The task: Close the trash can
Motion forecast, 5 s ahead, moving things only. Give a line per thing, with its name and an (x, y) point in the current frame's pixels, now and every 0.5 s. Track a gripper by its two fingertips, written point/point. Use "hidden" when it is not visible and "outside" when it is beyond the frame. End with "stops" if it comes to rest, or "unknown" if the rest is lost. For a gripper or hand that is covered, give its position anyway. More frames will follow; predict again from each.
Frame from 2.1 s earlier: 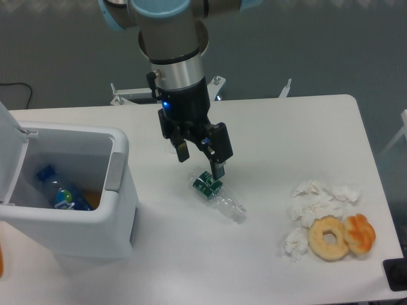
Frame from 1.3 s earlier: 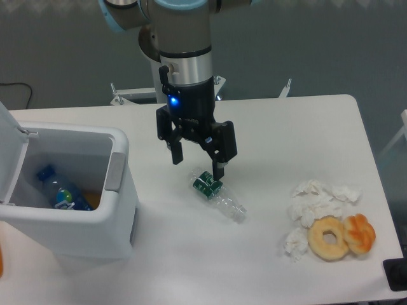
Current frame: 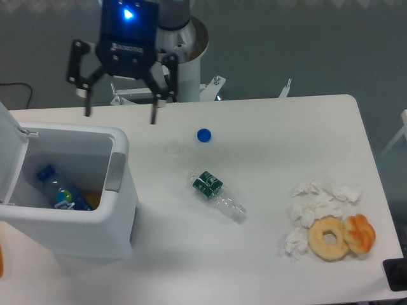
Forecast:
white trash can lid: (6, 149) (6, 149) (6, 149) (6, 149) (6, 149) (6, 149) (6, 149) (6, 149) (8, 144) (18, 148) (33, 158)
gripper: (152, 122)/(92, 115) (65, 113)/(2, 89) (9, 89)/outside outside outside outside outside outside outside outside (34, 149)/outside

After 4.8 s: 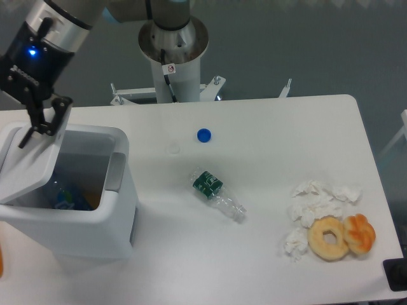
white trash can lid: (29, 156) (38, 161) (42, 163) (48, 165) (51, 166) (53, 168) stops
gripper: (21, 144)/outside (50, 156)/outside (66, 161)/(16, 133) (76, 166)/(31, 139) (83, 170)/(39, 142) (91, 173)/(49, 148) (92, 174)/(49, 149) (93, 175)/(52, 150) (94, 174)/(52, 149) (117, 169)/(71, 146) (189, 169)/(143, 151)

